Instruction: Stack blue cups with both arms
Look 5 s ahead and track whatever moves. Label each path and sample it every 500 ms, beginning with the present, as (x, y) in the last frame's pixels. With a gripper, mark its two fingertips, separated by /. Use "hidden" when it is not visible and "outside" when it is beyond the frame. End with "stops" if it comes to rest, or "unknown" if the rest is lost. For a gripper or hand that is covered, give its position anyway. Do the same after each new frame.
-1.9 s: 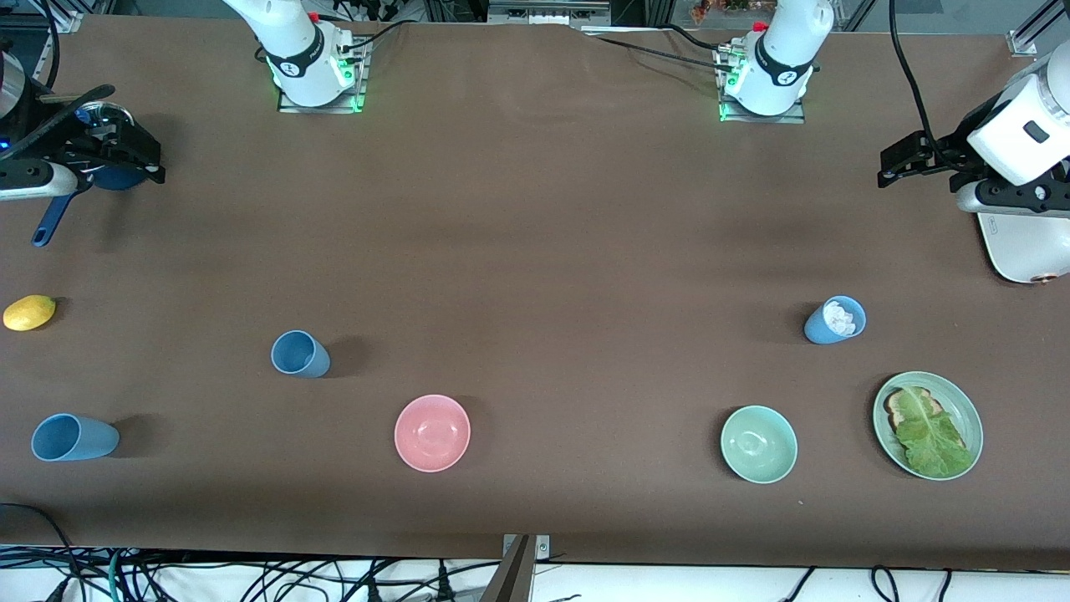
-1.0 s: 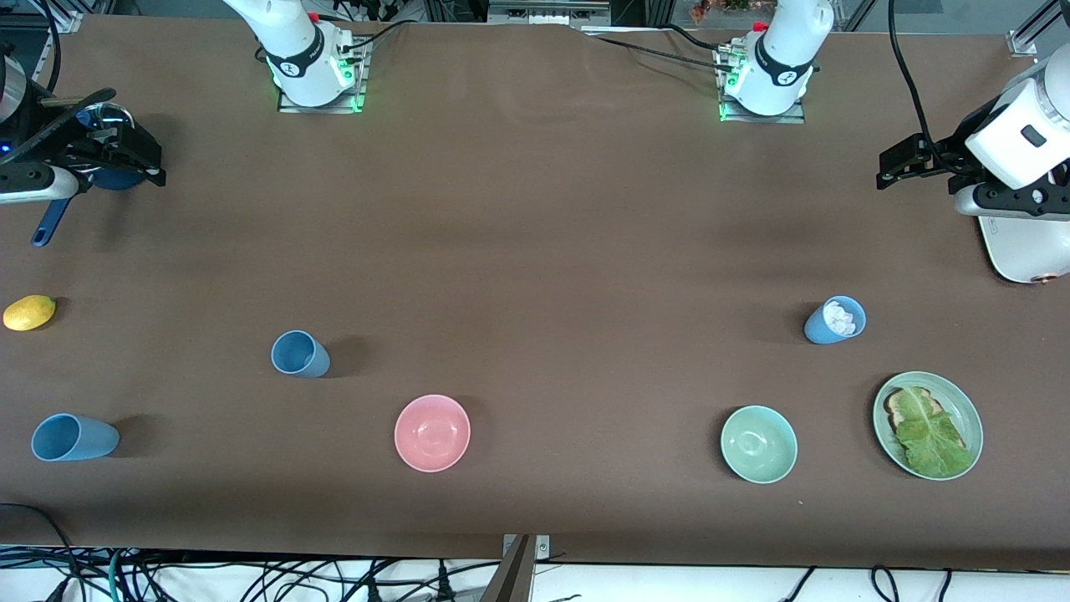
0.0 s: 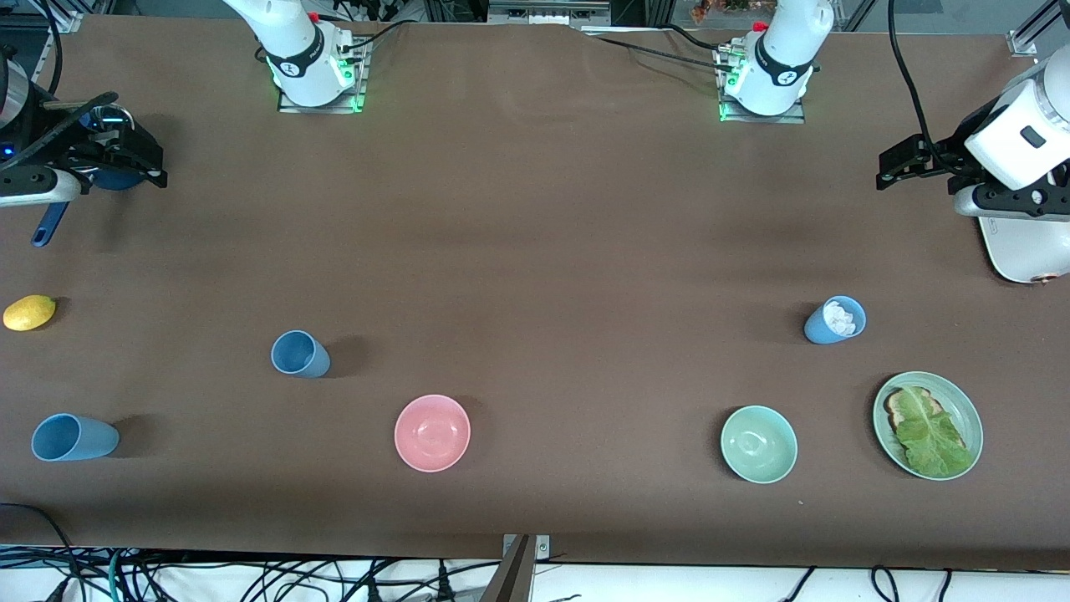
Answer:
robot's left gripper: (881, 182)/(947, 187) (881, 182)/(947, 187) (881, 183)/(947, 187) (877, 188)/(942, 192) (864, 214)/(928, 218) (847, 248)/(905, 252) (857, 289)/(911, 290) (877, 310)/(928, 317) (867, 313)/(915, 321) (855, 314)/(902, 321) (847, 318)/(894, 324)

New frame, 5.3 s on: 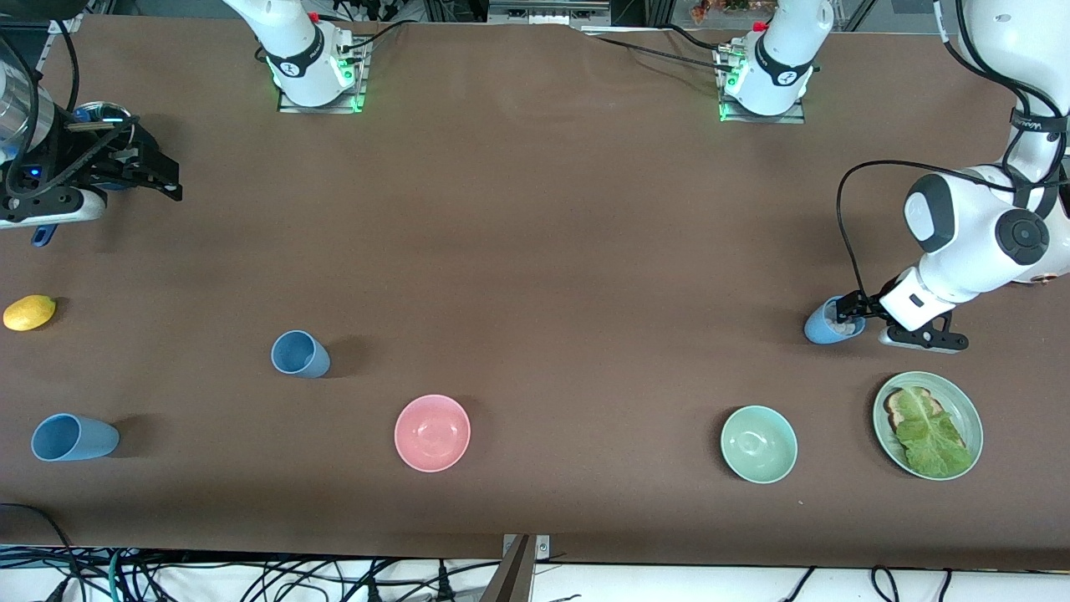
blue cup with white contents: (834, 319) (834, 319) (834, 319) (845, 314) (858, 307) (849, 299) (802, 288) (756, 277) (642, 255) (545, 241) (547, 279)
robot's left gripper: (842, 319)/(888, 325) (838, 320)/(883, 326) (839, 325)/(872, 330) (854, 329)/(856, 329) (861, 322)/(864, 323) (899, 301)/(903, 302) (884, 298)/(887, 299) (787, 284)/(790, 284) (657, 253)/(660, 252) (559, 234)/(562, 232) (552, 270)/(554, 268)

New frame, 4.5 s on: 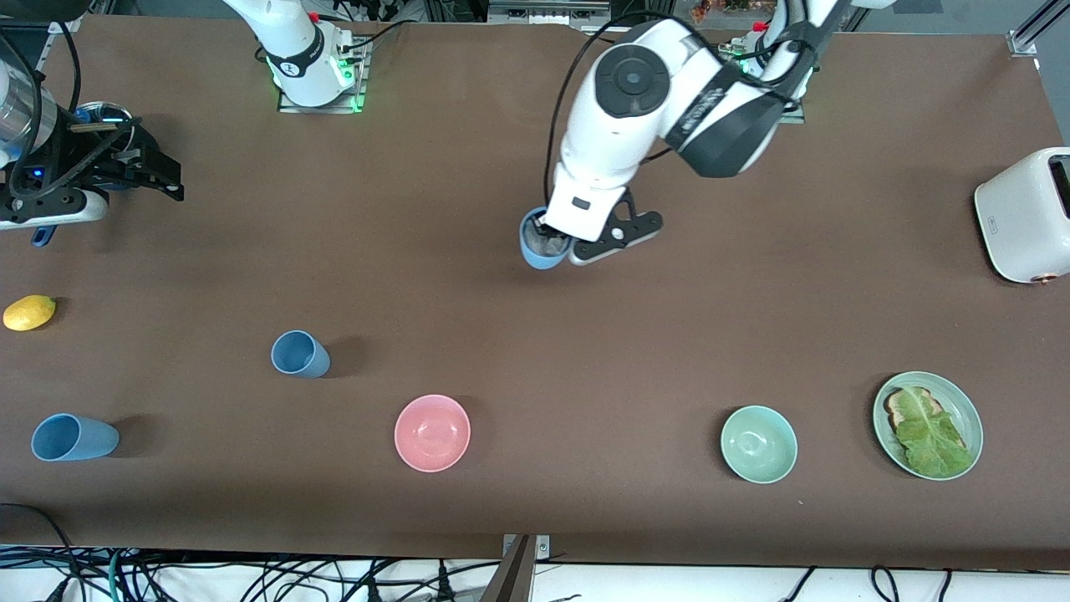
blue cup with white contents: (545, 239) (547, 277) (544, 306) (539, 321) (543, 329) stops
robot's left gripper: (562, 234)/(565, 233) (549, 267)/(552, 266) (559, 301)/(562, 299) (550, 314)/(553, 313) (557, 324)/(559, 323) (560, 327)/(563, 325) (551, 334)/(576, 321) (548, 340)/(590, 324) (543, 342)/(586, 327) (546, 319)/(594, 308) (578, 289)/(632, 280)
robot's right gripper: (110, 202)/(178, 195) (110, 202)/(178, 195) (110, 202)/(178, 195) (110, 202)/(178, 195) (110, 202)/(178, 195) (114, 206)/(182, 200) (126, 227)/(191, 220) (159, 282)/(219, 276) (188, 327)/(243, 319) (213, 348)/(263, 340) (224, 352)/(273, 345)

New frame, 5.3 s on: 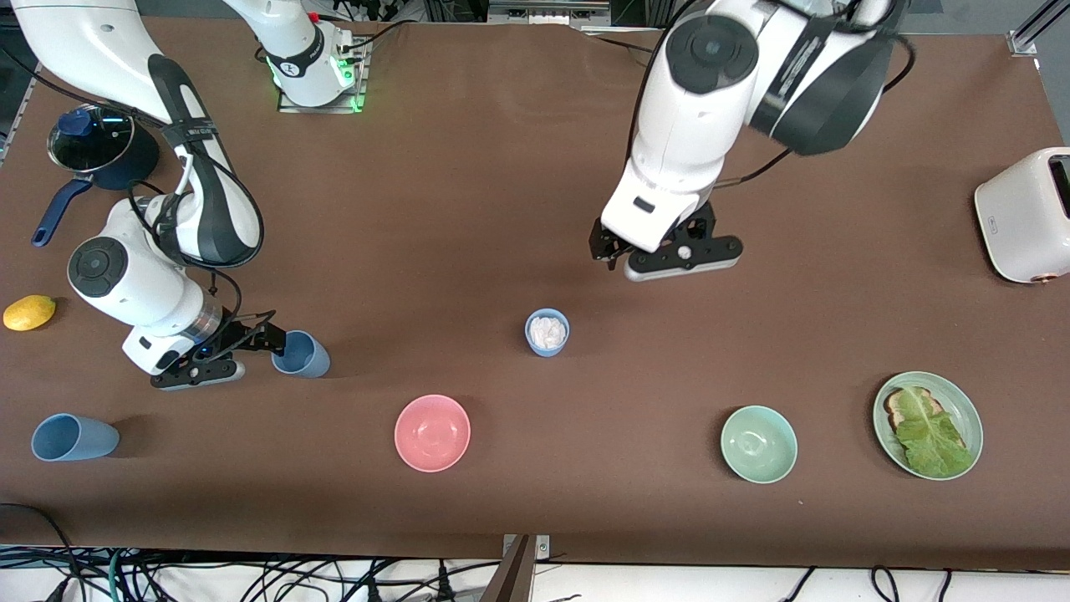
empty blue cup: (299, 353) (299, 353) (299, 353) (300, 353) (308, 357) (320, 353) (367, 334) (445, 309) (515, 290) (550, 290) (548, 306)
robot's left gripper: (610, 263)/(671, 254) (635, 244)/(700, 234) (676, 249)/(747, 244) (798, 274)/(871, 267) (905, 289)/(980, 283) (968, 272)/(1047, 274) (941, 220)/(1018, 225) (920, 174)/(995, 180) (891, 154)/(963, 162) (884, 170)/(955, 179) (882, 182)/(952, 190)
robot's right gripper: (230, 359)/(278, 352) (235, 364)/(282, 357) (246, 366)/(285, 360) (263, 365)/(282, 362) (285, 363)/(288, 363) (279, 365)/(282, 365) (339, 338)/(342, 337) (443, 302)/(446, 302) (508, 282)/(511, 282) (528, 286)/(531, 286) (519, 305)/(522, 306)

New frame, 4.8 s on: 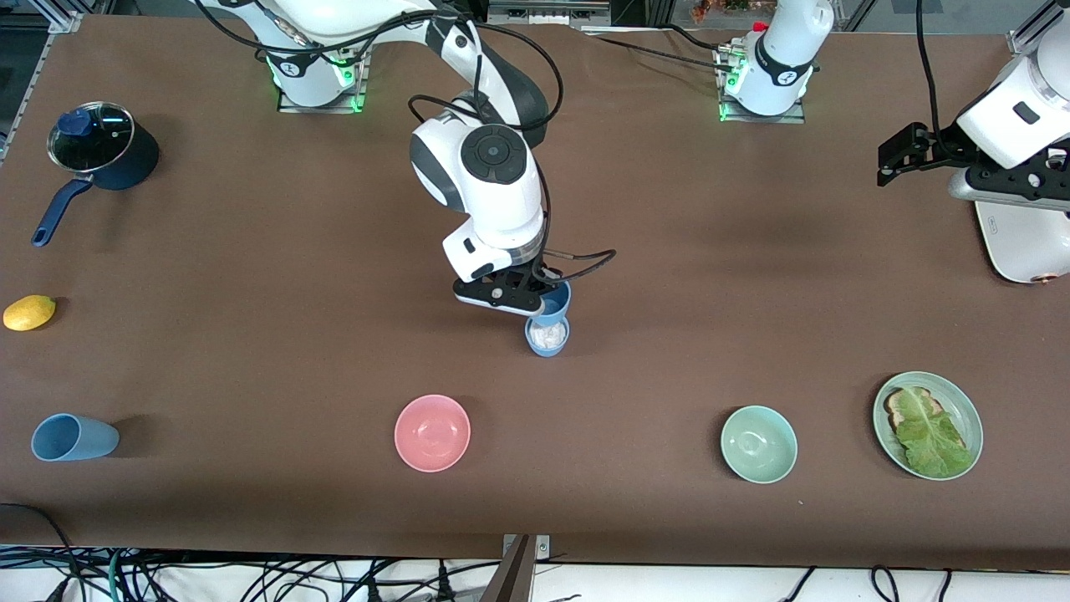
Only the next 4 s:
robot's right gripper: (523, 295)/(525, 296) (520, 309)/(523, 310) (522, 308)/(526, 309) (507, 309)/(538, 316) (397, 315)/(454, 322) (215, 256)/(279, 252) (140, 206)/(207, 202) (132, 202)/(198, 198) (126, 201)/(193, 197)

